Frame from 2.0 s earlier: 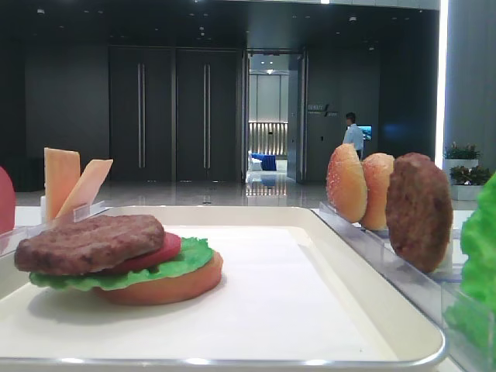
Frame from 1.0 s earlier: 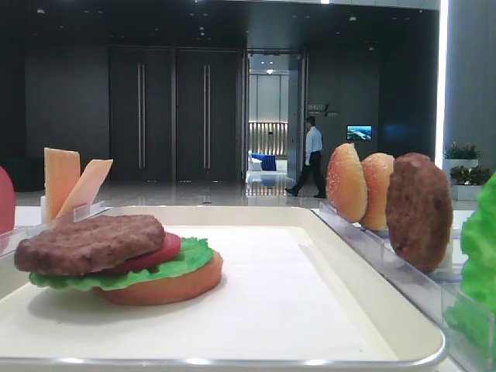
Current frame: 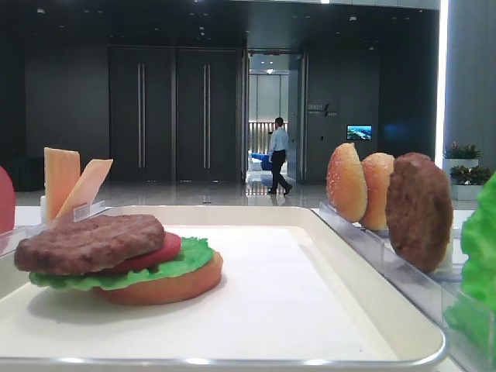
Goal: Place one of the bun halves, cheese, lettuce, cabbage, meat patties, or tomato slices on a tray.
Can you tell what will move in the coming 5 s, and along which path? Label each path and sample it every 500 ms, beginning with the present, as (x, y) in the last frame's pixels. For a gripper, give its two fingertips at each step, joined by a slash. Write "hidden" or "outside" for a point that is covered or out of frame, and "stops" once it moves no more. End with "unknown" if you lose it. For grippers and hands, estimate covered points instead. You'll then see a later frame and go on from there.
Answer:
orange cheese slice: (81, 195) (81, 195) (81, 195) (81, 195) (81, 195) (81, 195) (81, 195) (82, 198) (81, 195) (79, 193) (95, 169)
robot's left gripper: outside outside outside outside/(22, 82) (55, 106)/(79, 105) (75, 146)/(98, 144) (84, 150)/(113, 147) (103, 176)/(134, 172) (59, 192)/(92, 194) (81, 174)/(91, 175) (84, 171)/(85, 171)

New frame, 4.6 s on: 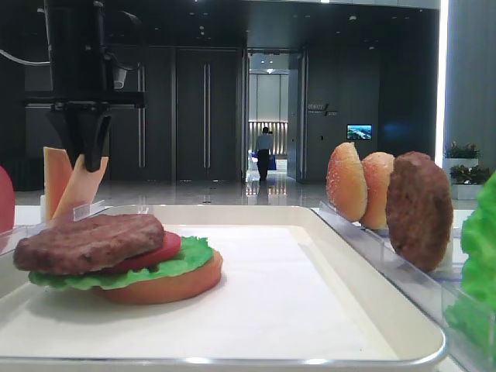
orange cheese slice: (78, 192) (99, 163) (127, 135) (175, 116) (161, 132) (148, 148) (139, 159) (139, 163) (143, 180) (136, 194) (127, 201)
robot's left gripper: (82, 171)/(91, 171) (89, 169)/(90, 169) (107, 98)/(109, 98) (162, 87)/(164, 87) (172, 71)/(174, 70) (133, 115)/(135, 114) (127, 122)/(129, 121) (133, 120)/(135, 118) (134, 150)/(136, 148) (127, 156)/(129, 154) (107, 170)/(109, 169)

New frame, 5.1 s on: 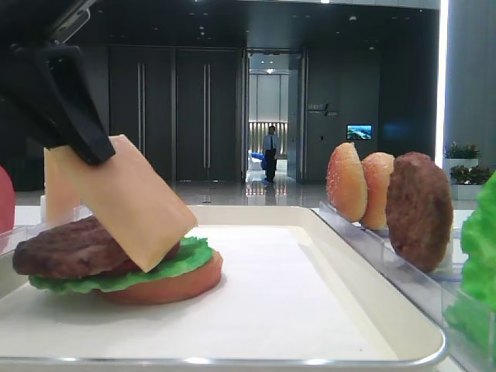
orange cheese slice: (126, 202) (108, 208) (109, 207) (109, 214) (111, 223) stops
robot's left gripper: (105, 171)/(107, 170) (78, 188)/(80, 187) (79, 187)/(82, 186) (63, 195)/(92, 181) (46, 178)/(98, 158) (78, 27)/(123, 6) outside outside stops

